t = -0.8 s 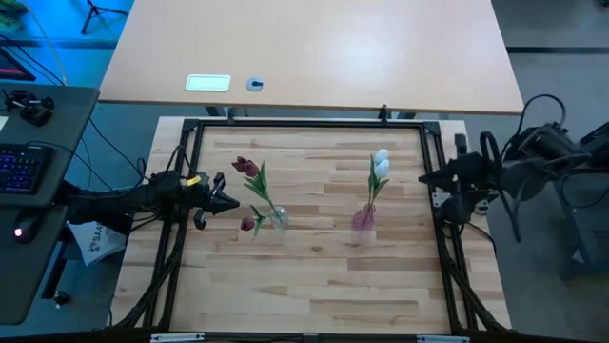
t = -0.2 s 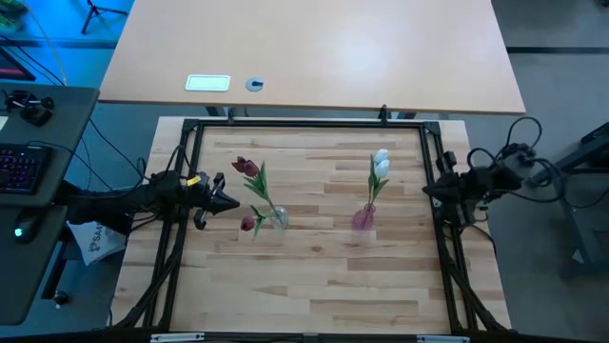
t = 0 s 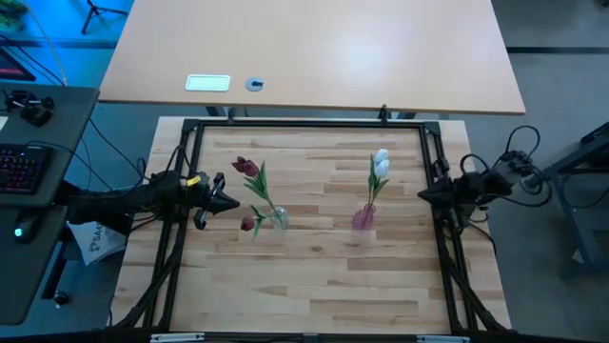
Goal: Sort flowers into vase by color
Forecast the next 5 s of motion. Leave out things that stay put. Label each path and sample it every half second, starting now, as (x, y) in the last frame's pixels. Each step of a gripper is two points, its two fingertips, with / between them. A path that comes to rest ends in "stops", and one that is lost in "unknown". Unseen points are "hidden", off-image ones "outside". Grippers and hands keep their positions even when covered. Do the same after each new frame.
robot's right gripper: (418, 194)/(418, 194) (405, 204)/(405, 204) (394, 202)/(394, 202) (384, 204)/(384, 204) (383, 196)/(383, 196) stops

